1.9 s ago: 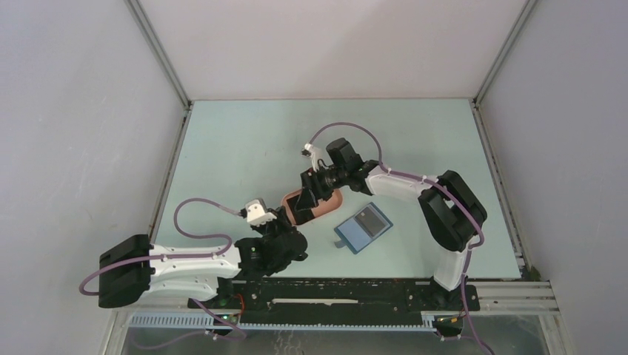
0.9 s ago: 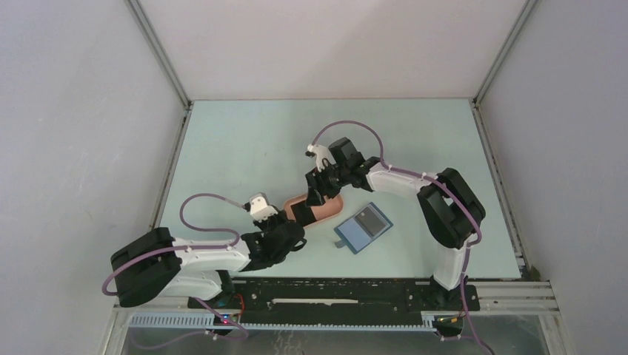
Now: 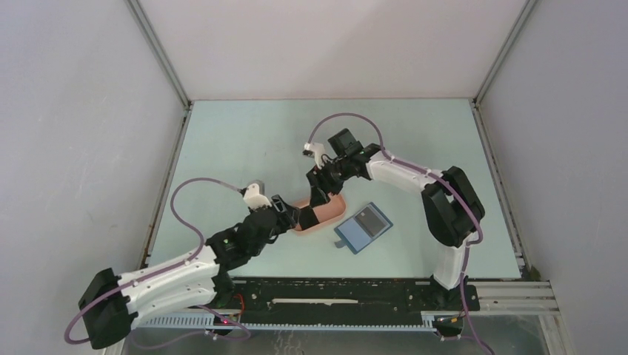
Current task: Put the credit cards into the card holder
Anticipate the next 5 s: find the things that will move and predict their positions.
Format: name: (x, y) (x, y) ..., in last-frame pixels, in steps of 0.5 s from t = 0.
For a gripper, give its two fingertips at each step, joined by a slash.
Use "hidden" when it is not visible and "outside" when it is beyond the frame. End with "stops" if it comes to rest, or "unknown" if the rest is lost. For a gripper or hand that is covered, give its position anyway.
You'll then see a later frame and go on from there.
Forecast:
pink oval tray: (318, 213) (317, 212) (317, 212) (317, 212) (315, 210) (308, 205) (304, 206) (301, 208) (299, 209) stops
black credit card: (307, 218) (307, 217) (307, 217) (307, 217) (304, 214) (297, 207) (294, 207) stops
robot's left gripper: (285, 213)/(298, 209) (297, 217)/(310, 215) (297, 218)/(309, 215) (299, 218)/(311, 215) (292, 215)/(306, 211) (283, 213)/(299, 208) (281, 211)/(298, 206) (279, 211)/(296, 205) (279, 210)/(294, 203) (281, 210)/(295, 203) (291, 206)/(297, 202)
robot's right gripper: (312, 204)/(320, 195) (329, 190)/(335, 174) (328, 197)/(330, 181) (329, 191)/(329, 191) (326, 184)/(326, 184) (324, 183)/(324, 183) (320, 185)/(320, 185) (317, 184)/(317, 184) (312, 185)/(312, 185) stops

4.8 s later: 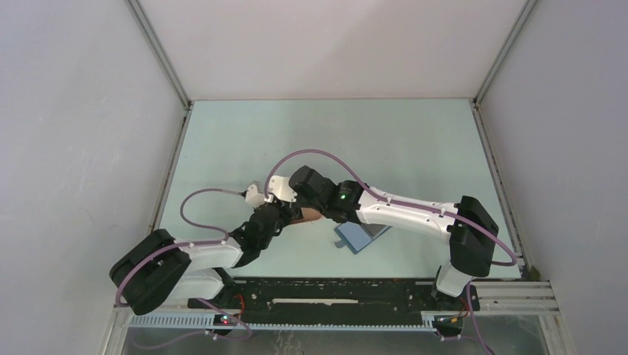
pink oval tray: (294, 211) (295, 209) (296, 207) (296, 205) (297, 204) (297, 203) (298, 202) (298, 201) (299, 200) (299, 198) (302, 195)
black credit card: (290, 211) (291, 209) (292, 208) (292, 206) (291, 205) (289, 204) (289, 204) (289, 204) (290, 200) (293, 194) (295, 192)
robot's left gripper: (289, 207)/(297, 202) (289, 211)/(297, 206) (286, 211)/(299, 205) (287, 208)/(299, 202) (289, 206)/(300, 200) (286, 206)/(298, 199) (283, 205)/(294, 200) (279, 206)/(292, 202) (281, 206)/(294, 202) (287, 207)/(300, 204) (277, 199)/(292, 197)
robot's right gripper: (309, 188)/(309, 188) (308, 185)/(308, 185) (307, 185)/(307, 185) (306, 185)/(306, 185) (307, 184)/(307, 184) (305, 190)/(305, 190) (313, 191)/(313, 191) (314, 196)/(314, 196) (313, 197)/(313, 197) (316, 188)/(316, 188) (322, 194)/(322, 194)

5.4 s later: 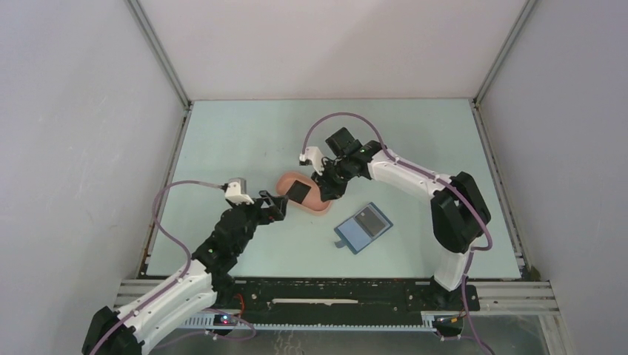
pink oval tray: (304, 193) (305, 193) (304, 193) (306, 196) (309, 201) (311, 205) (309, 213) (311, 216) (312, 216) stops
black credit card: (297, 191) (297, 191) (297, 191) (298, 196) (298, 203) (298, 210) (297, 218) (298, 220) (299, 221) stops
robot's left gripper: (263, 198)/(285, 196) (260, 194)/(279, 190) (272, 176)/(284, 176) (278, 182)/(284, 182) (285, 198)/(285, 198) (282, 214)/(282, 214) (281, 223)/(281, 223) (282, 225)/(282, 225) (284, 226)/(284, 226) stops
robot's right gripper: (323, 199)/(323, 198) (323, 187)/(324, 184) (324, 194)/(329, 179) (319, 193)/(326, 185) (314, 198)/(322, 195) (302, 207)/(315, 201) (301, 212)/(316, 206) (296, 224)/(310, 218) (292, 227)/(305, 223) (294, 224)/(306, 221) (296, 221)/(307, 219)

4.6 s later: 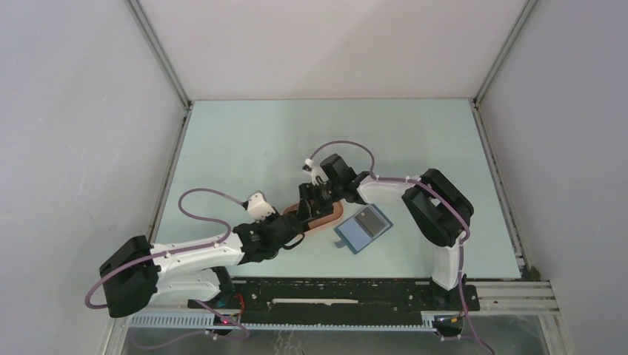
pink oval tray: (313, 216) (318, 216) (321, 216) (318, 216) (319, 216) (320, 215) (318, 215) (317, 210) (316, 205) stops
black credit card: (300, 221) (304, 221) (307, 222) (307, 220) (307, 221) (306, 222) (305, 222) (304, 216) (304, 209) stops
robot's left gripper: (285, 224)/(285, 224) (287, 223)/(287, 223) (293, 223)/(293, 223) (293, 222)/(293, 222) (291, 225)/(291, 225) (294, 223)/(294, 223) (292, 223)/(292, 223) (292, 224)/(292, 224) (289, 218)/(289, 218) (283, 205)/(283, 205) (288, 211)/(288, 211)
robot's right gripper: (295, 223)/(306, 221) (296, 221)/(307, 219) (296, 220)/(306, 217) (299, 215)/(312, 208) (302, 214)/(316, 205) (297, 219)/(310, 215) (297, 219)/(309, 216) (294, 223)/(305, 222) (300, 213)/(309, 205) (313, 203)/(321, 191) (314, 205)/(324, 196)

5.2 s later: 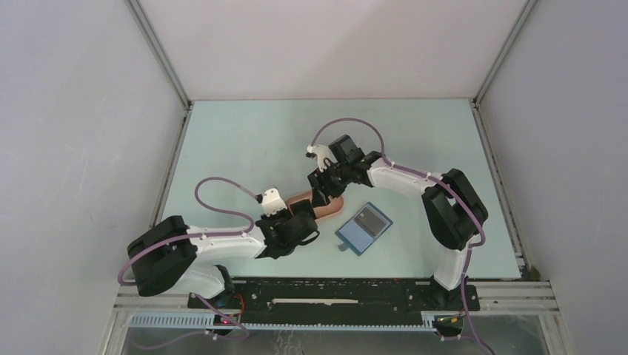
pink oval tray: (314, 205) (315, 209) (315, 208) (315, 208) (318, 208) (314, 209) (310, 202) (305, 191) (302, 185) (302, 180) (304, 179)
robot's left gripper: (285, 215)/(285, 215) (280, 211)/(296, 205) (276, 210)/(292, 204) (282, 211)/(290, 209) (290, 208)/(291, 208) (284, 213)/(284, 213) (280, 210)/(280, 210) (275, 202)/(275, 202) (272, 191)/(272, 191) (274, 187)/(274, 187) (276, 186)/(276, 186)
robot's right gripper: (313, 205)/(323, 195) (322, 202)/(327, 182) (325, 205)/(326, 186) (316, 209)/(324, 198) (314, 210)/(324, 204) (312, 208)/(323, 201) (306, 201)/(316, 191) (302, 199)/(312, 188) (297, 196)/(310, 187) (293, 199)/(305, 191) (295, 194)/(307, 185)

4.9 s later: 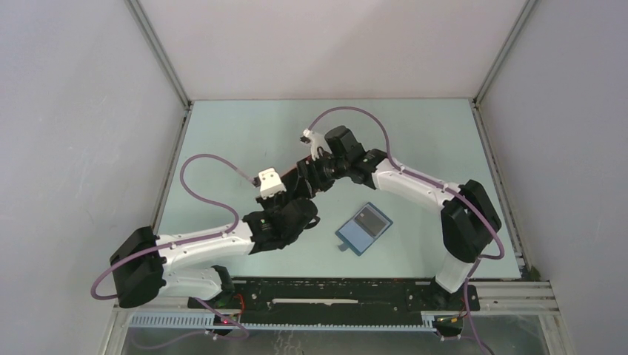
pink oval tray: (303, 178) (310, 184) (311, 191) (309, 196) (304, 200) (300, 202) (300, 202) (301, 202) (303, 204) stops
robot's left gripper: (276, 186)/(276, 186) (278, 191)/(278, 191) (280, 199)/(280, 199) (277, 204)/(277, 204) (277, 195)/(277, 195) (276, 193)/(276, 193) (276, 193)/(276, 193) (273, 197)/(273, 197) (274, 200)/(274, 200) (277, 202)/(277, 202) (279, 209)/(290, 208)
robot's right gripper: (295, 196)/(306, 188) (297, 195)/(310, 184) (294, 205)/(305, 200) (301, 203)/(313, 197) (305, 199)/(316, 197) (300, 197)/(308, 200) (299, 198)/(311, 197) (298, 203)/(313, 194) (300, 201)/(310, 195) (306, 196)/(315, 193) (303, 197)/(311, 196)

